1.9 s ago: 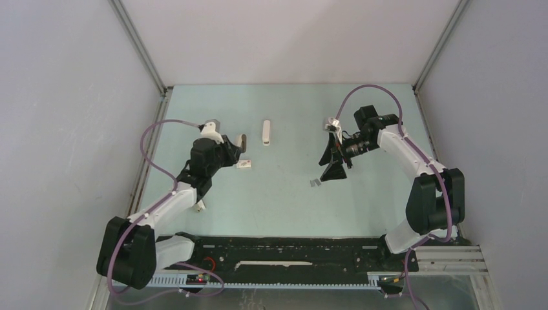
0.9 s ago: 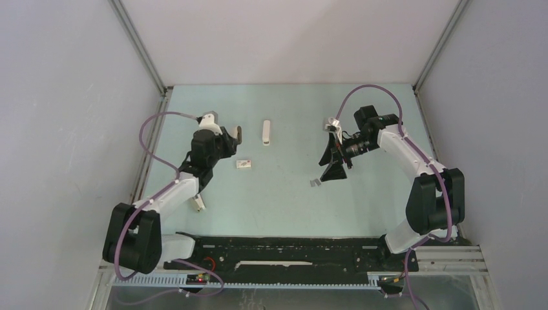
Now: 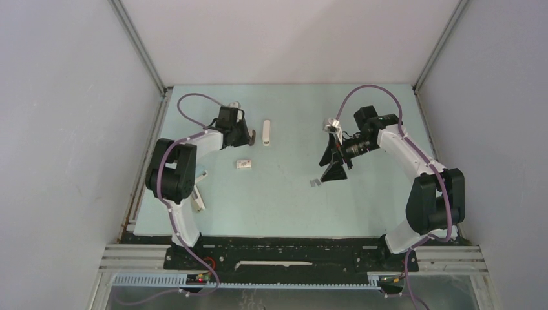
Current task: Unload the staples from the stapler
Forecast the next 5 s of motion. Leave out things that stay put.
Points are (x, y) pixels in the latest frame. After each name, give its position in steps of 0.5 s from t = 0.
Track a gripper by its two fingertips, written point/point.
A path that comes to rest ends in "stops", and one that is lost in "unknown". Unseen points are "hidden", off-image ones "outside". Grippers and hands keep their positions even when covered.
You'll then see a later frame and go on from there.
beige and white stapler: (196, 198) (196, 198) (196, 198) (196, 198) (196, 198) (196, 198) (196, 198) (197, 197) (200, 195) (208, 194) (228, 193)
robot's left gripper: (247, 142)/(251, 141) (246, 140)/(256, 138) (222, 138)/(237, 134) (205, 161)/(222, 150) (197, 184)/(212, 167) (192, 190)/(202, 179) (195, 192)/(202, 185) (195, 190)/(202, 183) (198, 190)/(202, 186) (206, 189)/(206, 189) (228, 187)/(228, 187)
robot's right gripper: (322, 179)/(320, 164) (322, 179)/(320, 164) (321, 181)/(319, 164) (316, 189)/(312, 170) stops

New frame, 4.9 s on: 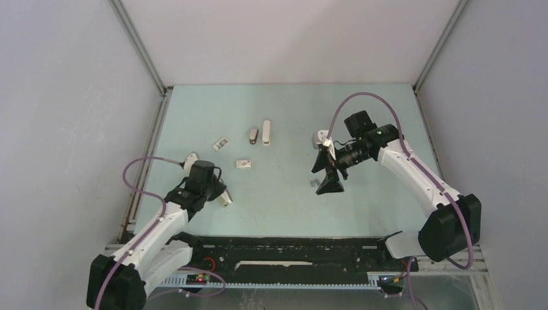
beige and white stapler: (222, 194) (252, 191) (274, 184) hidden hidden hidden hidden hidden hidden (283, 183) (283, 183)
robot's left gripper: (223, 186)/(223, 186) (255, 186)/(255, 186) (284, 183)/(284, 183) (284, 185)/(284, 185) (283, 179)/(283, 179) (287, 181)/(287, 181) (287, 182)/(291, 188) (285, 178)/(294, 188) (273, 180)/(289, 192) (259, 181)/(277, 189) (263, 185)/(279, 191)
robot's right gripper: (317, 192)/(312, 172) (323, 187)/(320, 167) (329, 181)/(327, 161) (331, 179)/(330, 160) (334, 177)/(334, 158) (335, 178)/(334, 158) (335, 178)/(334, 158) (335, 178)/(334, 158) (334, 179)/(333, 159) (325, 189)/(323, 168) (317, 193)/(315, 173)

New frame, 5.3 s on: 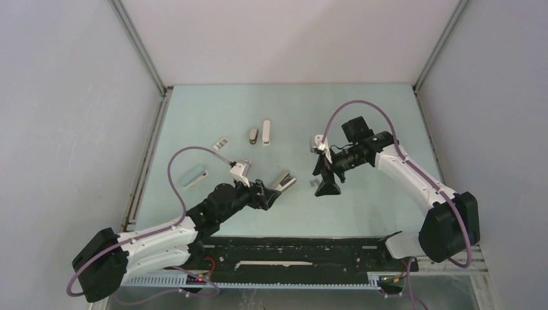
robot's left gripper: (264, 186)/(279, 191) (264, 186)/(280, 191) (264, 188)/(279, 192) (265, 187)/(279, 192) (265, 189)/(279, 193) (265, 190)/(279, 194) (264, 190)/(277, 194) (256, 195)/(270, 197) (255, 195)/(268, 196) (255, 194)/(267, 194) (257, 190)/(267, 189)
robot's right gripper: (315, 194)/(313, 175) (314, 195)/(312, 176) (315, 195)/(313, 176) (315, 195)/(313, 176) (315, 195)/(312, 176) (315, 195)/(313, 176) (312, 198)/(310, 179) (300, 195)/(296, 176) (294, 190)/(289, 176) (294, 186)/(291, 179) (295, 186)/(294, 185)

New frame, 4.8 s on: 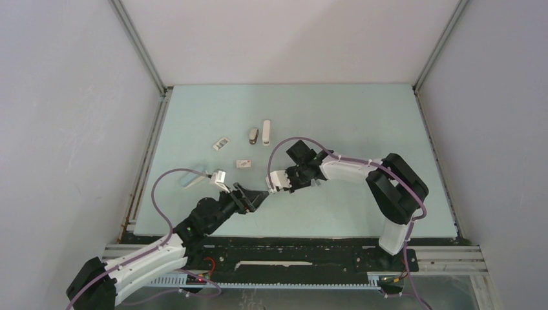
beige and white stapler: (281, 184) (285, 186) (282, 179) (280, 176) (280, 175) (279, 174) (279, 173) (276, 173) (274, 174) (279, 184) (287, 193)
robot's left gripper: (256, 192)/(267, 191) (258, 188)/(268, 186) (262, 182)/(269, 181) (266, 188)/(274, 186) (278, 183)/(284, 181) (284, 179)/(286, 177) (284, 178)/(286, 176) (283, 178)/(286, 176) (274, 177)/(278, 177) (279, 189)/(284, 194) (287, 194)/(290, 201)
robot's right gripper: (293, 185)/(293, 184) (297, 187)/(297, 186) (296, 184)/(295, 183) (292, 183)/(292, 182) (292, 183)/(292, 182) (291, 184)/(291, 183) (291, 184)/(291, 183) (289, 187)/(290, 182) (300, 194)/(299, 175) (307, 202)/(302, 179) (300, 208)/(295, 190)

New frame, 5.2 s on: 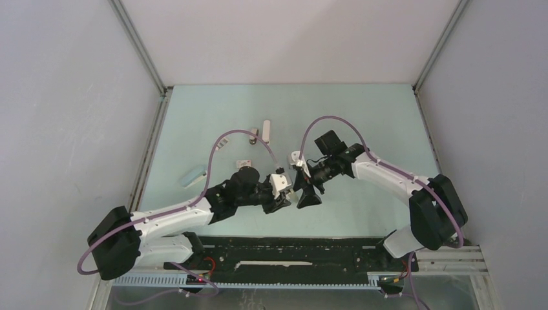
beige and white stapler: (289, 195) (289, 194) (297, 178) (310, 173) (309, 177) (308, 181) (306, 182) (311, 171) (331, 150) (347, 138) (348, 132)
small grey staple strip: hidden hidden hidden hidden hidden (375, 188) (388, 187) (394, 187) hidden hidden hidden
robot's left gripper: (288, 195)/(291, 203) (289, 195)/(292, 203) (289, 183)/(291, 191) (291, 174)/(293, 181) (286, 176)/(288, 182) (281, 189)/(281, 189) (281, 191)/(281, 191) (272, 177)/(280, 187) (253, 167)/(273, 179) stops
robot's right gripper: (297, 207)/(293, 191) (294, 201)/(292, 194) (302, 184)/(300, 176) (319, 177)/(319, 170) (316, 184)/(316, 178) (320, 187)/(321, 181) (315, 190)/(315, 184) (310, 182)/(311, 177) (361, 141)/(366, 138) (361, 136)/(367, 133) (348, 139)/(361, 130)

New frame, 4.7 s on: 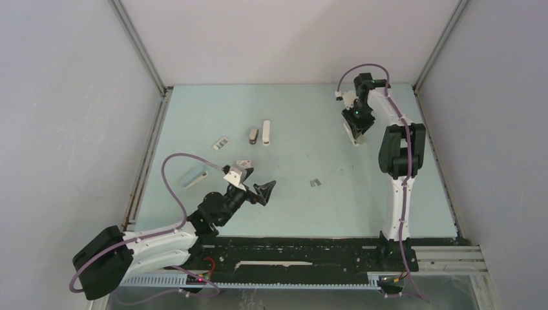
small grey staple strip: hidden hidden (394, 187) (394, 187) (394, 187) hidden hidden hidden hidden hidden (331, 187)
robot's left gripper: (254, 168)/(274, 180) (254, 168)/(274, 180) (254, 167)/(274, 180) (255, 167)/(274, 180) (255, 167)/(274, 180) (255, 168)/(274, 181) (254, 169)/(274, 182) (253, 168)/(272, 181) (249, 172)/(267, 183) (243, 183)/(261, 187) (221, 174)/(241, 170)
robot's right gripper: (357, 137)/(362, 134) (353, 145)/(367, 136) (385, 181)/(401, 175) (387, 186)/(398, 181) (388, 187)/(395, 184) (391, 193)/(398, 190) (392, 191)/(394, 190) (353, 188)/(354, 187) (330, 191)/(335, 183) (328, 178)/(333, 166) (325, 183)/(328, 170)

